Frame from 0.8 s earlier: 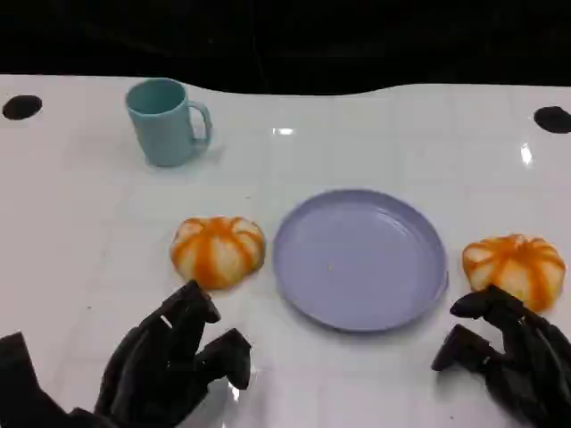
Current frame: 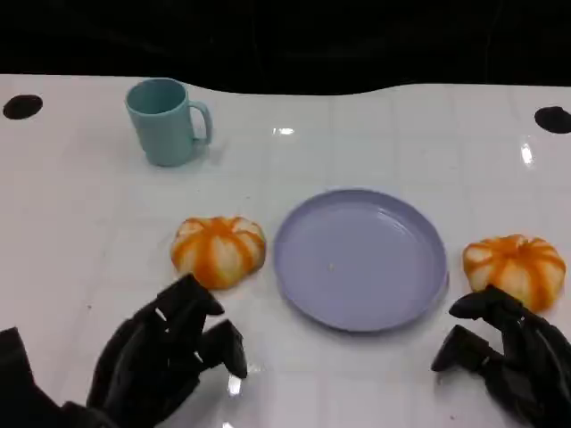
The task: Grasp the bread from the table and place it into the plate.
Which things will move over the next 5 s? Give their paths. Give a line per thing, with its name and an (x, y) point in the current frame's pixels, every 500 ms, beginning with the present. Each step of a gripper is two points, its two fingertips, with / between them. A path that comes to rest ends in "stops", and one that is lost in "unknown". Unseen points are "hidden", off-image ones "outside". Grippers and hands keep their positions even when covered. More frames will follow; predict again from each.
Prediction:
orange-striped bread bun: (218, 252) (218, 252) (218, 252) (218, 252) (219, 251) (221, 249) (222, 250) (217, 239) (240, 200) (265, 178) (340, 192)
left gripper: (243, 375)/(221, 311) (243, 315)/(252, 232) (238, 345)/(267, 229) (211, 318)/(263, 207) (208, 301)/(253, 212) (205, 284)/(243, 217) (208, 277)/(238, 221) (205, 266)/(227, 212) (230, 235)/(246, 177) (256, 220)/(269, 157) (319, 233)/(345, 170)

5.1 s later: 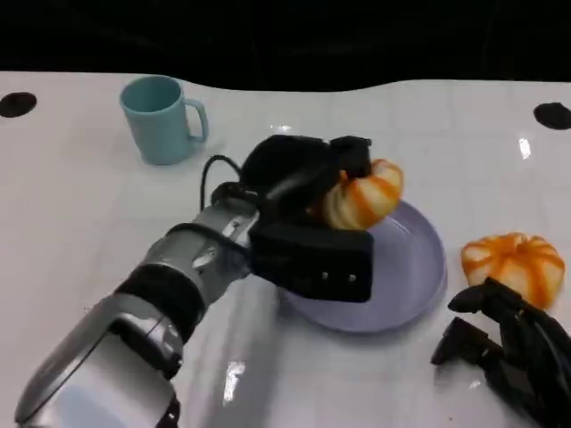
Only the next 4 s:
orange-striped bread bun: (358, 196) (352, 216) (353, 227) (358, 270) (366, 272) (374, 275) (380, 276) stops
left gripper: (334, 236)/(363, 174) (330, 250)/(361, 193) (330, 257)/(366, 197) (327, 257)/(369, 177) (320, 256)/(341, 183) (313, 256)/(312, 189) (301, 270)/(281, 208) (269, 339)/(245, 273) (262, 378)/(233, 311)

